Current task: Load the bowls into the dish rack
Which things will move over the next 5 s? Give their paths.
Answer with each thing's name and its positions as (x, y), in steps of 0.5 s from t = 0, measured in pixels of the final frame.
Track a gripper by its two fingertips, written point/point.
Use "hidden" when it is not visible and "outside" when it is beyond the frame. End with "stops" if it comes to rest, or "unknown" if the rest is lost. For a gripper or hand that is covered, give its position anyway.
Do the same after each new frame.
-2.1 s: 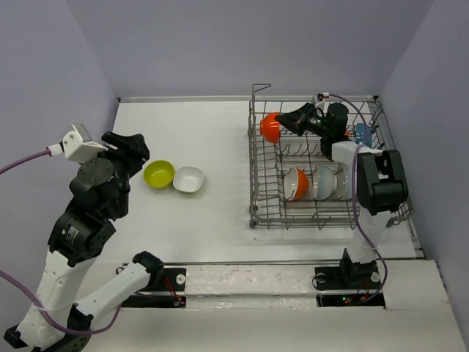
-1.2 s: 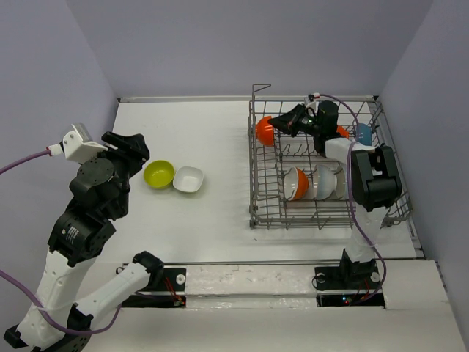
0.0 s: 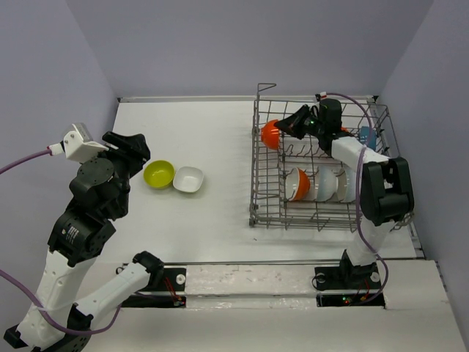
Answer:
grey wire dish rack: (328, 164) (333, 166) (334, 166) (334, 166) (334, 166) (334, 166) (334, 166) (334, 168) (333, 171) (319, 172) (315, 172)
robot's left gripper: (130, 144)/(143, 133) (130, 144)/(144, 133) (167, 131)/(182, 124) (216, 138)/(233, 136) (248, 155)/(265, 156) (252, 159)/(268, 161) (254, 170)/(268, 171) (260, 176)/(265, 176) (257, 177)/(260, 177) (239, 184)/(243, 184) (237, 185)/(242, 184)

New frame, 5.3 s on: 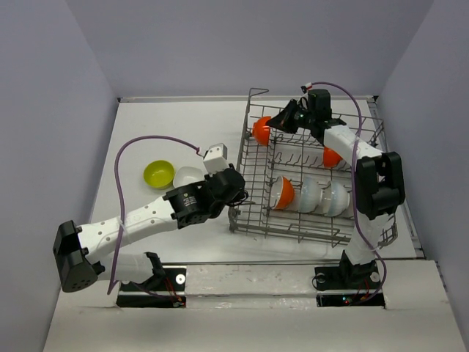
robot's left gripper: (237, 184)/(242, 183) (242, 182)/(247, 181) (242, 182)/(247, 181) (242, 182)/(247, 181) (243, 182)/(249, 180) stops
robot's right gripper: (270, 124)/(270, 124) (276, 125)/(276, 125) (291, 131)/(291, 131) (295, 142)/(296, 142) (272, 136)/(276, 136) (282, 133)/(289, 133) (307, 129)/(315, 130) (312, 140)/(315, 141) (310, 146)/(312, 147) (324, 121)/(327, 122) (343, 122)/(347, 124)

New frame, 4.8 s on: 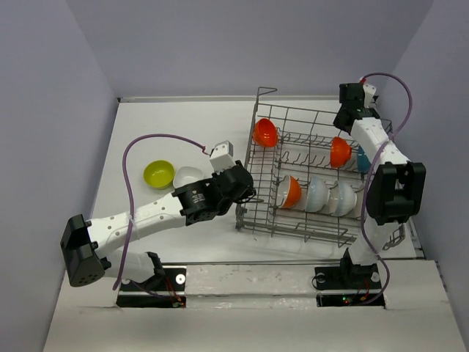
robot's left gripper: (245, 183)/(252, 181) (246, 183)/(253, 181) (248, 182)/(254, 180) (248, 181)/(255, 179) (247, 180)/(261, 175) (246, 175)/(263, 169) (245, 166)/(262, 158) stops
robot's right gripper: (344, 125)/(348, 126) (343, 123)/(347, 124) (336, 116)/(340, 118) (334, 112)/(337, 114) (337, 80)/(343, 83) (287, 101)/(292, 103) (264, 122)/(269, 123) (251, 133)/(256, 132) (252, 133)/(257, 133) (250, 135)/(255, 135) (248, 131)/(250, 131)

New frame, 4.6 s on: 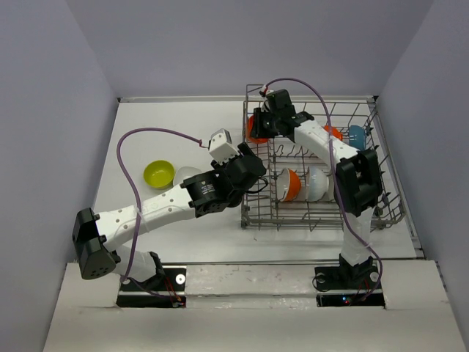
orange square bowl: (258, 129) (258, 131) (257, 133) (257, 138) (258, 142) (260, 144) (263, 145) (266, 146) (267, 149) (264, 150) (261, 150)
robot's right gripper: (249, 136)/(254, 136) (248, 131)/(249, 131) (249, 131)/(250, 131) (253, 135)/(254, 135) (259, 135)/(259, 135) (265, 134)/(265, 134) (271, 135)/(271, 136) (276, 136)/(276, 136) (284, 136)/(284, 137) (294, 141)/(294, 141) (292, 117)/(296, 119)

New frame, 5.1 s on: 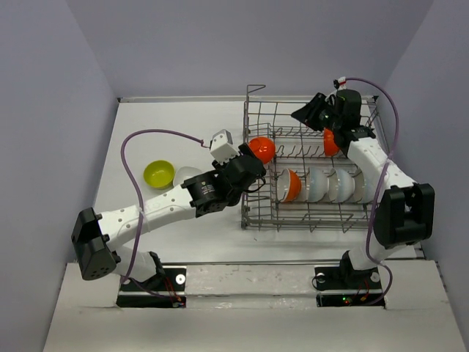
robot's left gripper: (244, 169)/(260, 161) (229, 156)/(244, 145) (191, 149)/(204, 135) (111, 148)/(117, 130) (97, 149)/(104, 130) stops
robot's right gripper: (291, 115)/(295, 117) (293, 108)/(298, 110) (253, 101)/(260, 99) (189, 144)/(197, 138) (185, 179)/(191, 173) (183, 188)/(188, 181) (185, 197)/(190, 191) (184, 194)/(189, 188) (185, 193)/(188, 188) (186, 194)/(188, 191) (186, 192)/(187, 192)

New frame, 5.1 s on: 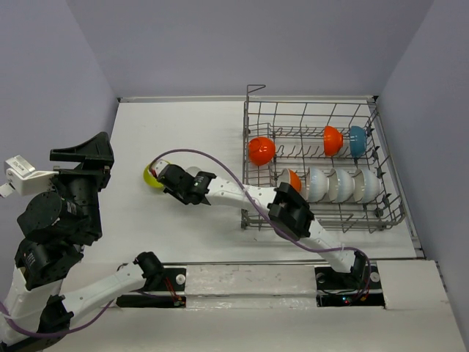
green square bowl with white interior: (191, 180) hidden (321, 94) (301, 118) (281, 130) (277, 142) (272, 153) (268, 156) (264, 160) (261, 163) (262, 165)
robot's left gripper: (99, 149)/(107, 131) (103, 149)/(111, 131) (110, 146)/(119, 128) (118, 144)/(129, 127) (124, 142)/(136, 124) (154, 134)/(171, 119) (188, 128)/(209, 117) (198, 126)/(219, 116) stops
robot's right gripper: (186, 191)/(186, 191) (175, 142)/(175, 142) (303, 95)/(303, 95) (295, 114)/(295, 115) (287, 125)/(287, 125) (280, 138)/(280, 138) (270, 147)/(270, 147) (263, 154)/(264, 154) (260, 155)/(260, 155) (259, 158)/(259, 158) (261, 164)/(261, 164)

